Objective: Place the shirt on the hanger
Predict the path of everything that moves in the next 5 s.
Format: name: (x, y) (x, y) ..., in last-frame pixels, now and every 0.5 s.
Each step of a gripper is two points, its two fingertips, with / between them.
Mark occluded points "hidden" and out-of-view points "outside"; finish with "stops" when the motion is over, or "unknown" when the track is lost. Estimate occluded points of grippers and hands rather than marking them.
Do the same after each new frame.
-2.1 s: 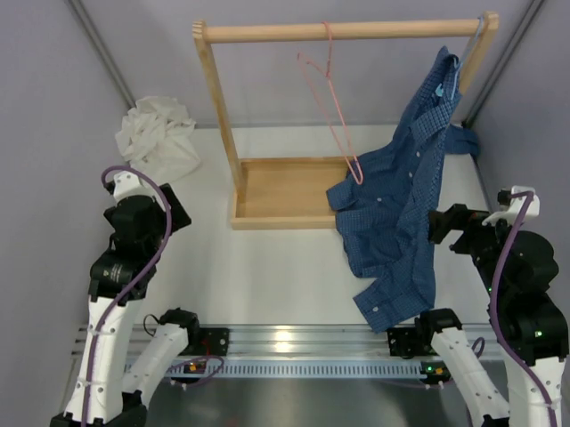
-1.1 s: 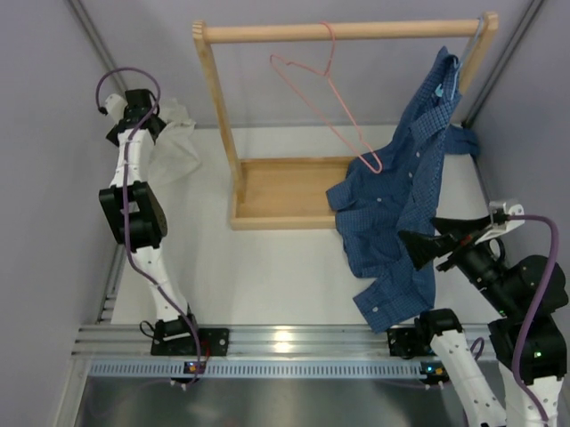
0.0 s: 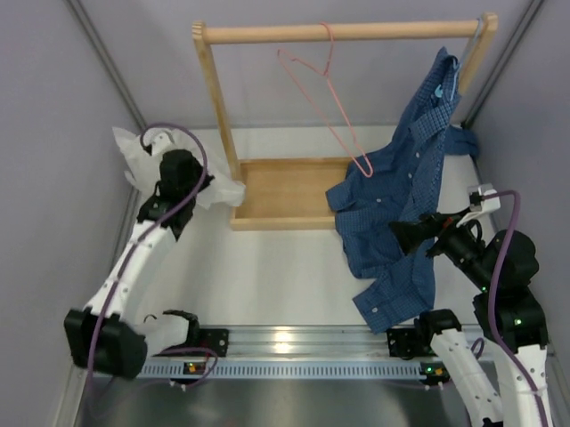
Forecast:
white shirt: (174, 173) (223, 223) (243, 248) (247, 254) (250, 254) (256, 254) (257, 264) (257, 270) (263, 273) stops
robot's left gripper: (201, 167)/(201, 167) (302, 259)/(302, 259) (307, 256)/(337, 270) (255, 239)/(289, 244) (255, 240)/(288, 247) (283, 233)/(314, 248) (283, 232)/(314, 248) (292, 242)/(320, 260) (282, 257)/(309, 270) (281, 266)/(306, 279) (281, 265)/(307, 278)
robot's right gripper: (391, 221)/(418, 214) (362, 235)/(377, 222) (358, 254)/(377, 242) (326, 281)/(344, 273) (330, 281)/(330, 281) (344, 262)/(344, 262) (334, 276)/(334, 276) (327, 296)/(334, 280) (340, 277)/(358, 270) (356, 292)/(362, 291) (353, 301)/(354, 301)

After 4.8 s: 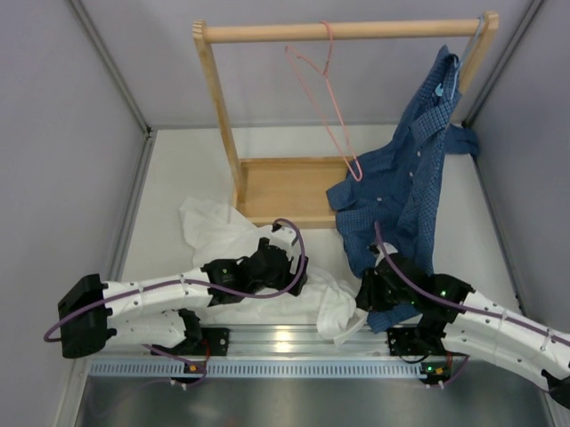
white shirt: (263, 273) (260, 265) (289, 256) (287, 275) (287, 277) (294, 278) (287, 252) (283, 269) (282, 280) (285, 276) (285, 276)
robot's left gripper: (282, 265)/(307, 278) (277, 247)/(304, 261) (264, 210)/(288, 235) (301, 230)/(324, 256) (327, 237)/(339, 270) (329, 238)/(329, 238) (277, 176)/(277, 176) (283, 230)/(283, 230) (289, 228)/(289, 228) (275, 222)/(302, 237) (280, 228)/(299, 238)
robot's right gripper: (355, 303)/(360, 302) (346, 258)/(346, 258) (364, 221)/(364, 221) (358, 255)/(358, 255) (359, 270)/(359, 270) (366, 252)/(366, 252) (348, 199)/(348, 199) (326, 262)/(337, 246) (302, 247)/(310, 234) (306, 222)/(306, 222) (311, 222)/(311, 222)

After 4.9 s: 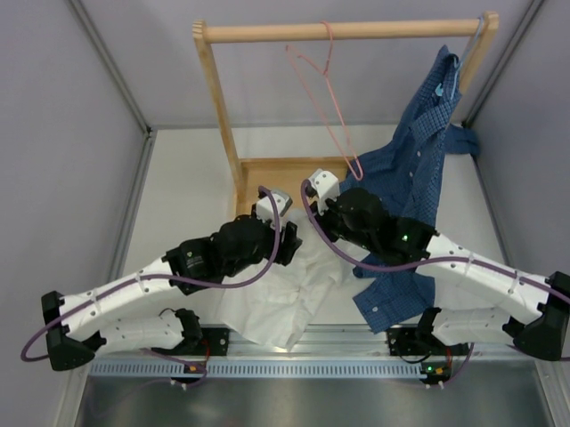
pink wire hanger: (327, 101) (327, 101) (327, 101) (327, 101) (325, 100) (324, 100) (325, 98) (327, 96) (328, 94) (331, 100) (347, 170)
robot's left gripper: (283, 229)/(301, 240) (284, 230)/(284, 230) (279, 229)/(279, 229) (279, 233)/(279, 233) (279, 235)/(279, 235) (280, 236)/(280, 236) (280, 237)/(280, 237) (279, 236)/(279, 236) (277, 236)/(277, 236) (276, 235)/(276, 235) (274, 214)/(274, 214)
robot's right gripper: (311, 220)/(311, 220) (308, 226)/(312, 222) (329, 183)/(360, 159) (329, 123)/(349, 111) (335, 132)/(341, 128) (343, 138)/(346, 136) (345, 139)/(347, 137) (342, 140)/(345, 139) (343, 136)/(343, 136) (344, 125)/(344, 125) (367, 188)/(367, 188)

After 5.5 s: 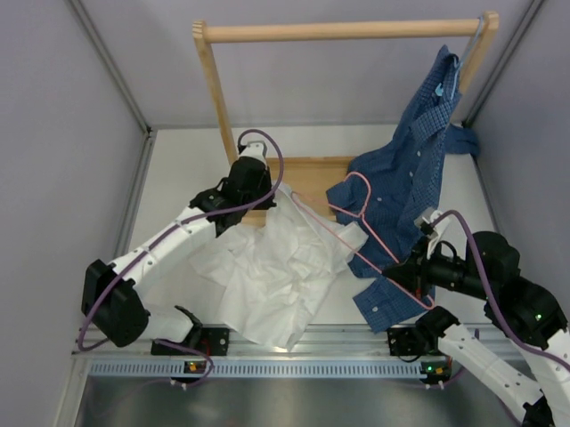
white shirt: (279, 266) (279, 266) (280, 267) (280, 260) (279, 248) (275, 251) (272, 247) (271, 247) (273, 251) (271, 252) (270, 256)
pink wire hanger: (362, 238) (363, 238) (355, 236) (338, 230) (325, 224) (312, 222) (304, 214) (305, 212) (308, 215) (311, 224) (311, 229)
robot's left gripper: (273, 195)/(273, 195) (283, 199)/(283, 199) (294, 202)/(294, 202) (320, 224)/(320, 224) (334, 227)/(334, 227) (318, 221)/(318, 221) (328, 238)/(328, 238) (308, 219)/(308, 219) (287, 176)/(315, 210) (306, 149)/(316, 190) (315, 178)/(311, 212)
robot's right gripper: (382, 270)/(382, 270) (382, 273)/(382, 273) (377, 264)/(377, 264) (352, 264)/(352, 264) (344, 251)/(344, 251) (332, 257)/(332, 257) (320, 247)/(320, 247) (323, 241)/(323, 241) (324, 244)/(324, 244) (334, 255)/(334, 255) (334, 264)/(334, 264)

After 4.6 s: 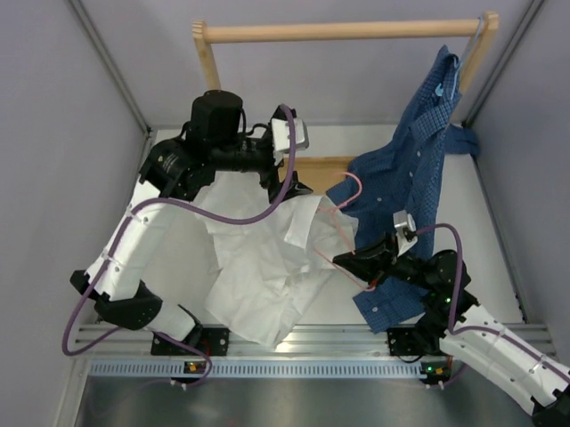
white shirt: (270, 253) (271, 257) (270, 258) (268, 258) (269, 259) (270, 259) (269, 260) (268, 260) (262, 265) (259, 259) (257, 257)
pink wire hanger: (312, 226) (311, 230) (310, 230) (310, 231) (312, 234) (312, 238) (311, 236) (308, 235) (293, 225) (277, 205) (269, 195)
robot's left gripper: (307, 148)/(313, 190) (312, 184)/(309, 208) (306, 199)/(304, 212) (309, 213)/(309, 216) (316, 215)/(315, 219) (322, 213)/(316, 227) (326, 223)/(323, 231) (325, 226)/(324, 228) (306, 209)/(307, 211) (276, 180)/(278, 182) (271, 181)/(273, 183)
robot's right gripper: (334, 259)/(334, 259) (334, 264)/(334, 264) (334, 262)/(334, 262) (331, 260)/(331, 260) (326, 260)/(326, 260) (325, 261)/(325, 261) (322, 259)/(322, 259) (321, 262)/(321, 255) (344, 244)/(363, 219) (335, 238)/(354, 226) (322, 228)/(330, 223)

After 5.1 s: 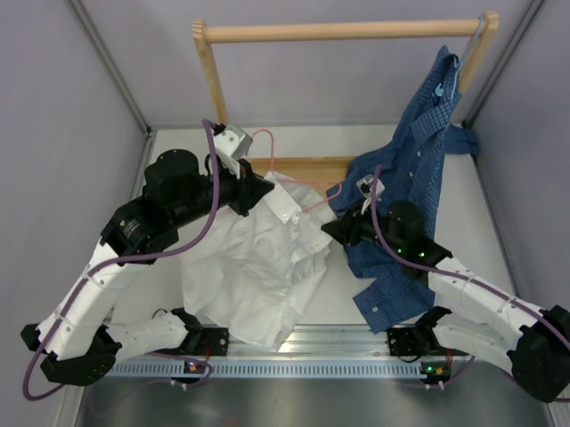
white shirt: (256, 257) (255, 262) (262, 255) (271, 241) (273, 249) (284, 252) (295, 266) (302, 274) (304, 274) (309, 267) (315, 260)
pink wire hanger: (269, 196) (265, 208) (261, 202) (264, 177) (277, 180) (289, 189) (310, 220) (320, 241) (323, 237) (332, 223) (341, 210)
robot's left gripper: (271, 182)/(273, 183) (263, 194)/(265, 196) (253, 190)/(255, 192) (261, 156)/(263, 158) (278, 164)/(280, 166) (285, 161)/(287, 162) (320, 205)/(320, 208) (325, 227)/(325, 230) (326, 200)/(325, 238) (208, 187)/(239, 194) (242, 217)/(245, 218)
robot's right gripper: (323, 226)/(326, 224) (336, 207)/(336, 207) (344, 182)/(344, 182) (341, 188)/(341, 188) (304, 221)/(304, 221) (313, 233)/(325, 219) (337, 224)/(350, 203) (316, 222)/(318, 216) (318, 210)/(318, 210) (338, 183)/(338, 183) (344, 178)/(344, 178)

